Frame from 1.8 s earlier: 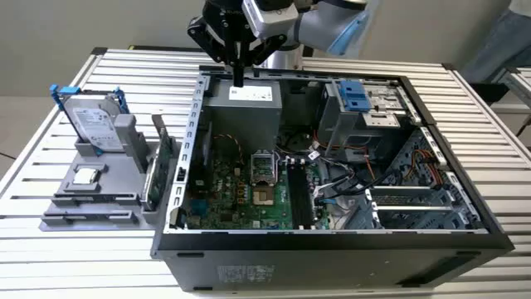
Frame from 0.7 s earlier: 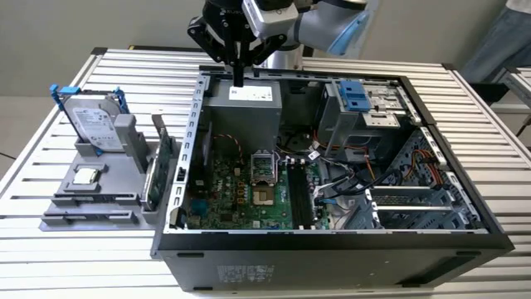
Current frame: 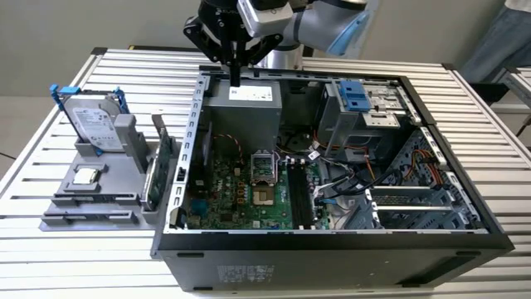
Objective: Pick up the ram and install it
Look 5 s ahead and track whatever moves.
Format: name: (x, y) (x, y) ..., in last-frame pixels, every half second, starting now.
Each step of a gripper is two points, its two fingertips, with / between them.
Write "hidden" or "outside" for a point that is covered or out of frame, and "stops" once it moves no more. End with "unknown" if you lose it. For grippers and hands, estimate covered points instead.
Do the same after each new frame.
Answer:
gripper: (236, 83)/(236, 83) (231, 83)/(231, 83) (225, 83)/(225, 83) (219, 82)/(219, 82) (213, 82)/(213, 82) (207, 82)/(207, 82) (201, 82)/(201, 82) (195, 82)/(195, 82) (188, 82)/(188, 82) (182, 81)/(182, 81) (175, 81)/(175, 81)

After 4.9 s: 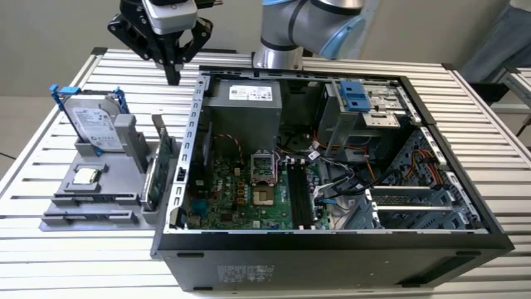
gripper: (176, 81)/(176, 81) (171, 81)/(171, 81) (166, 81)/(166, 81) (160, 81)/(160, 81) (155, 81)/(155, 81) (149, 80)/(149, 80) (141, 80)/(141, 80) (134, 80)/(134, 80) (126, 80)/(126, 80) (119, 80)/(119, 80) (111, 79)/(111, 79)

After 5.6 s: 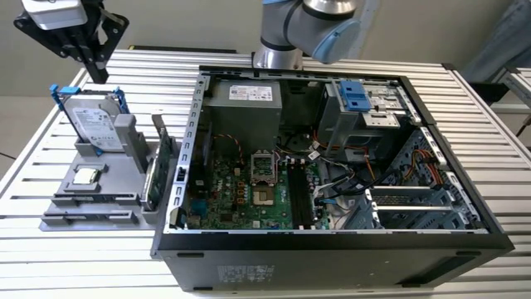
gripper: (103, 79)/(103, 79) (95, 79)/(95, 79) (87, 79)/(87, 79) (80, 79)/(80, 79) (74, 79)/(74, 79) (71, 79)/(71, 79) (71, 79)/(71, 79) (69, 81)/(69, 81) (67, 85)/(67, 85) (65, 89)/(65, 89) (62, 93)/(62, 93)

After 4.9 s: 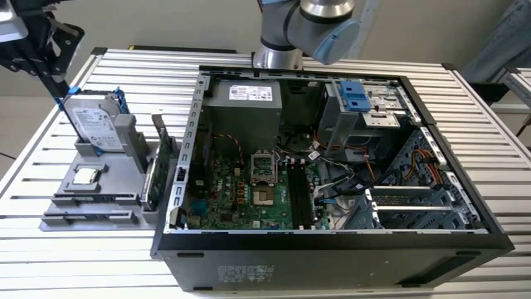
gripper: (62, 92)/(62, 92) (59, 98)/(59, 98) (55, 104)/(55, 104) (51, 110)/(51, 110) (46, 117)/(46, 117) (42, 124)/(42, 124) (40, 127)/(40, 127) stops

